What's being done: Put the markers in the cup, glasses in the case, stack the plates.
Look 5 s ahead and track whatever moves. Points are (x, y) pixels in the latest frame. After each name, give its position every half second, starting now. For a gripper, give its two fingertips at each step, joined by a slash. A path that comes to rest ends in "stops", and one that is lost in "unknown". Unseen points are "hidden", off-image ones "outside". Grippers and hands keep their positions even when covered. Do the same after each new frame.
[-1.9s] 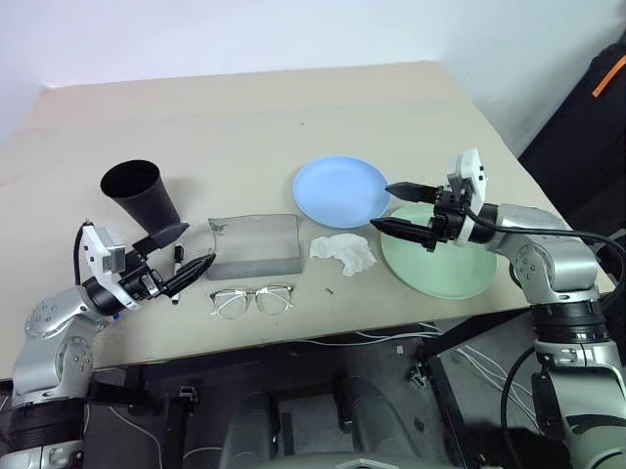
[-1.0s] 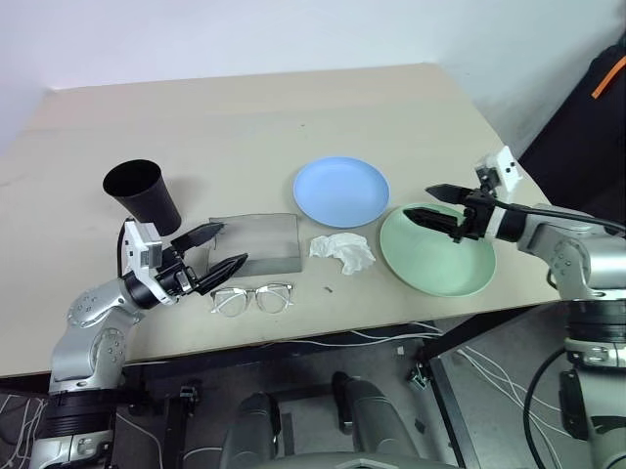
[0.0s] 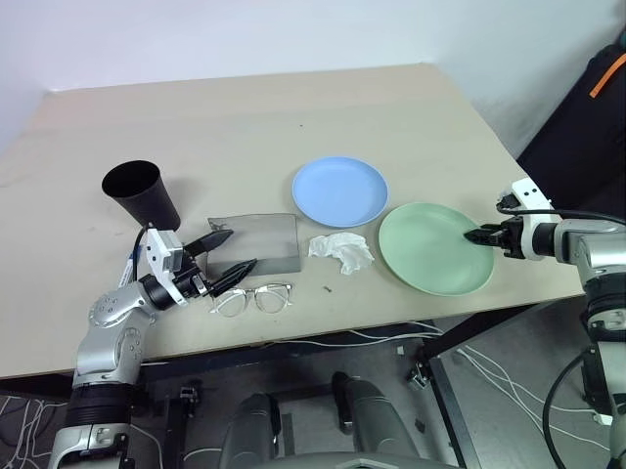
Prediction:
green plate: (437, 249) (442, 251) (381, 188) (353, 180) (347, 187) stops
crumpled white tissue: (344, 252) (344, 252) (344, 252) (344, 252) (344, 252) (344, 252) (344, 252) (344, 252) (349, 251) (355, 176) (354, 181)
left gripper: (234, 231)/(258, 260) (229, 236)/(251, 267) (221, 234)/(247, 263) (217, 234)/(245, 263) (220, 227)/(250, 256) (217, 224)/(248, 252) (215, 220)/(246, 247) (216, 215)/(246, 243) (214, 221)/(245, 248) stops
right gripper: (479, 228)/(464, 234) (478, 219)/(474, 220) (421, 162)/(418, 164) (393, 163)/(390, 165) (382, 171)/(379, 173) (375, 133)/(354, 148) (359, 192)/(346, 220) (342, 232)/(333, 263) (345, 242)/(339, 256) (351, 175)/(347, 179) (342, 172)/(338, 175)

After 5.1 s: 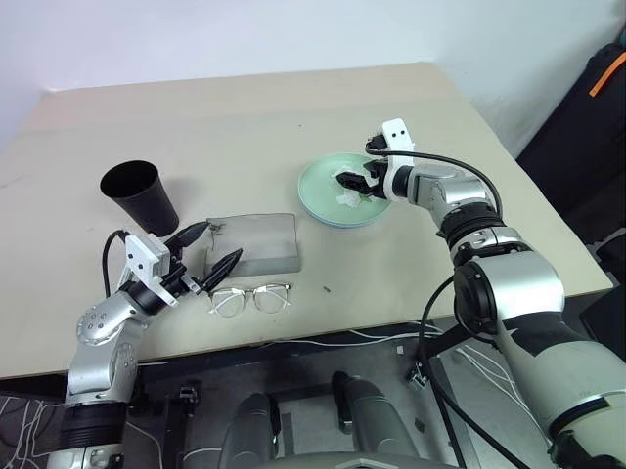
clear-framed glasses: (251, 300) (251, 300) (251, 300) (250, 301) (247, 304) (246, 303) (227, 230) (248, 238) (247, 249) (243, 257) (244, 257)
blue-capped marker: (124, 280) (124, 280) (124, 280) (123, 281) (122, 281) (120, 281) (120, 281) (120, 281) (117, 284) (112, 287) (112, 287)
left gripper: (209, 222)/(243, 249) (182, 229)/(217, 254) (165, 241)/(198, 269) (163, 246)/(195, 274) (171, 247)/(202, 277) (178, 247)/(208, 278) (177, 245)/(208, 275) (172, 254)/(205, 283) stops
right gripper: (339, 175)/(335, 178) (287, 171)/(278, 191) (252, 246)/(245, 271) (237, 282)/(230, 304) (239, 290)/(234, 304) (242, 294)/(240, 301) (225, 220)/(223, 227) (244, 234)/(242, 239) (242, 246)/(240, 252) (239, 255)/(237, 261) (239, 253)/(236, 264)

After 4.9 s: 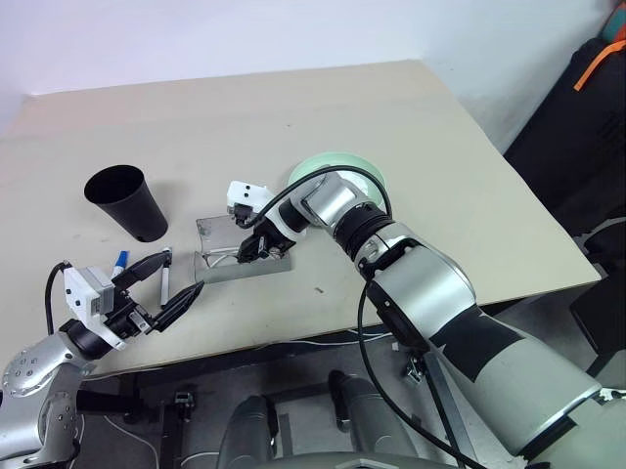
gray glasses case: (244, 247) (244, 247) (244, 247) (244, 247) (244, 247) (243, 252) (243, 259) stops
left gripper: (171, 252)/(204, 281) (172, 249)/(206, 278) (173, 250)/(207, 279) (173, 251)/(207, 280) (174, 253)/(208, 283) (180, 252)/(212, 281) (182, 250)/(214, 280) (179, 248)/(212, 277) (176, 250)/(208, 278) (161, 253)/(189, 276) (133, 257)/(151, 270)
right gripper: (239, 255)/(237, 261) (239, 244)/(232, 277) (248, 226)/(243, 248) (257, 208)/(254, 219) (265, 201)/(263, 206) (261, 213)/(258, 218) (249, 236)/(247, 240) (241, 252)/(239, 256) (237, 258)/(236, 262) (238, 250)/(237, 255) (243, 229)/(241, 234)

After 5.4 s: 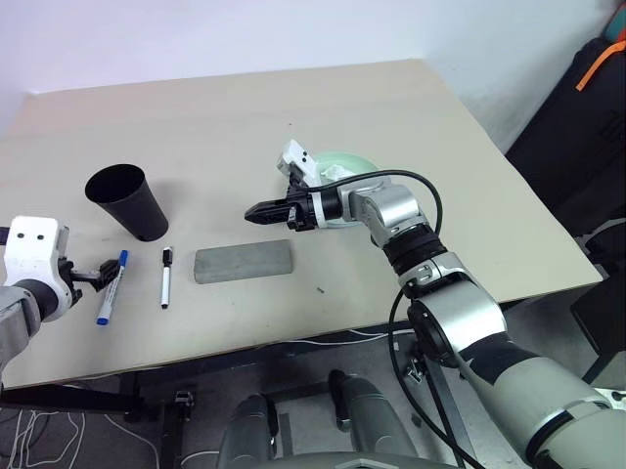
blue-capped marker: (112, 287) (102, 288) (88, 290) (74, 291) hidden (63, 116) (83, 112) (111, 135) (120, 137) (128, 139) (133, 148)
left gripper: (111, 261)/(120, 265) (101, 277)/(111, 280) (86, 287)/(95, 290) (71, 297)/(79, 299) outside (61, 135)/(75, 135) (82, 131)/(96, 131) (111, 151)/(123, 151) (119, 153)/(130, 153) (126, 154)/(137, 155) (125, 153)/(143, 155)
right gripper: (246, 213)/(245, 218) (252, 209)/(250, 213) (257, 208)/(255, 212) (261, 207)/(259, 211) (258, 189)/(254, 211) (263, 179)/(254, 216) (267, 179)/(256, 218) (270, 179)/(258, 219) (272, 178)/(260, 217) (275, 176)/(262, 216) (276, 167)/(262, 208)

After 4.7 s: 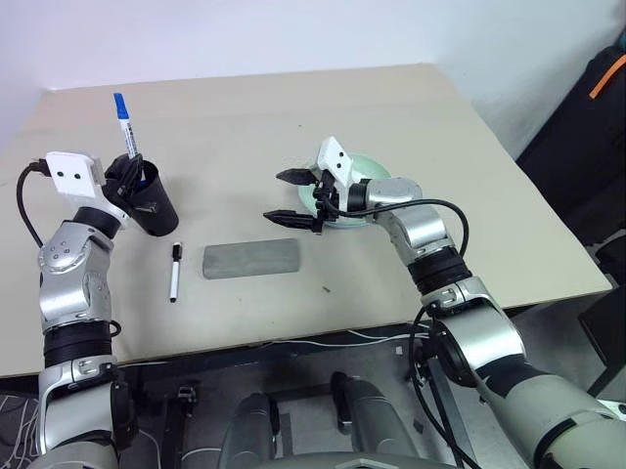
blue-capped marker: (131, 140) (137, 158) (145, 182) (148, 195) (146, 195) stops
black-capped marker: (174, 273) (174, 273) (174, 273) (174, 273) (174, 273) (174, 273) (174, 273) (174, 273) (170, 272) (162, 195) (138, 131)
left gripper: (129, 154)/(140, 155) (122, 153)/(146, 156) (114, 153)/(155, 159) (113, 160)/(158, 166) (137, 200)/(167, 204) (161, 241)/(175, 242) (165, 261)/(188, 263) (167, 261)/(184, 263) (168, 260)/(178, 261) (159, 181)/(169, 182) (132, 116)/(142, 117)
right gripper: (276, 176)/(263, 215) (276, 167)/(262, 208) (275, 168)/(263, 209) (276, 169)/(263, 209) (280, 167)/(268, 205) (284, 165)/(272, 201) (287, 163)/(275, 199) (289, 164)/(277, 200) (290, 166)/(277, 201) (284, 169)/(276, 206) (284, 171)/(277, 211)

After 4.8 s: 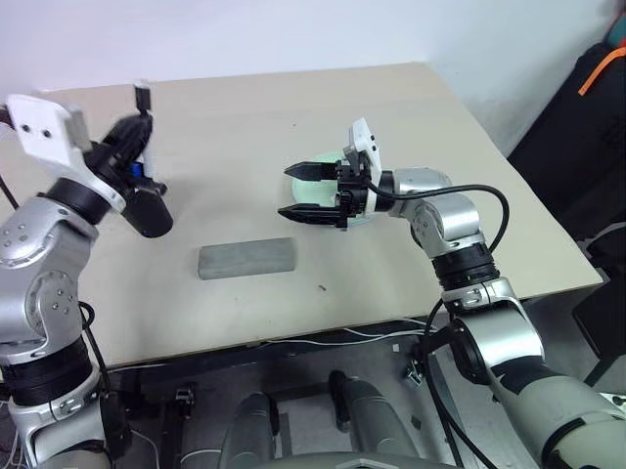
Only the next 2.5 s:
black-capped marker: (146, 131) (126, 130) (107, 129) (111, 159) (141, 207) (142, 210)
left gripper: (140, 116)/(151, 117) (119, 114)/(130, 115) (99, 113)/(109, 114) (104, 146)/(114, 147) (97, 150)/(128, 154) (59, 124)/(117, 135)

